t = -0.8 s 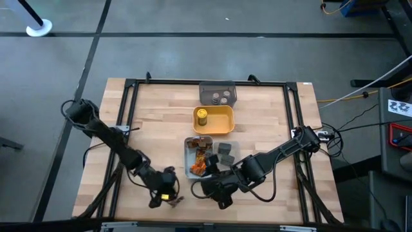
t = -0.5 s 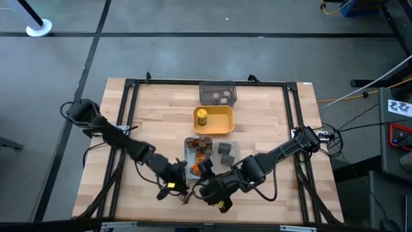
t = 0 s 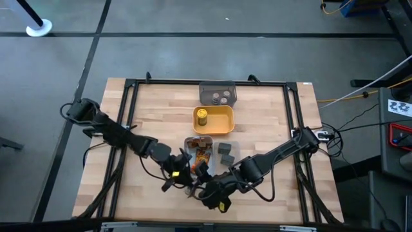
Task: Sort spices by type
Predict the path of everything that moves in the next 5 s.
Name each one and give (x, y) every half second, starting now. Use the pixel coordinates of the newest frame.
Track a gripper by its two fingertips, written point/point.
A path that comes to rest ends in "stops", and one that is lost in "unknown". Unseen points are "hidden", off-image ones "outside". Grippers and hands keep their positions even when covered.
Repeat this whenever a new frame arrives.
brown spice packet: (192, 191) (195, 189) (195, 189) (199, 186) hidden hidden hidden hidden hidden hidden (196, 142)
robot's left gripper: (195, 187)/(195, 187) (196, 186)/(196, 186) (196, 186)/(195, 187) (198, 171)/(195, 177) (186, 151)/(183, 158) (175, 149)/(171, 157) (169, 142)/(166, 150) (166, 133)/(164, 142) (162, 128)/(160, 137) (160, 120)/(160, 129) (167, 117)/(169, 124)
robot's right gripper: (200, 195)/(194, 186) (196, 192)/(191, 184) (194, 188)/(193, 187) (197, 185)/(196, 184) (196, 161)/(195, 160) (193, 147)/(192, 146) (193, 144)/(192, 142) (194, 145)/(192, 140) (194, 141)/(192, 134) (218, 128)/(217, 120) (240, 125)/(240, 117)

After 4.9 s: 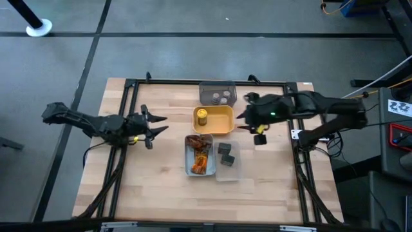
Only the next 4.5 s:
robot's right gripper: (236, 127)/(235, 118) (255, 122)/(255, 114) (263, 125)/(264, 118) (261, 131)/(262, 125) (258, 136)/(257, 130) stops

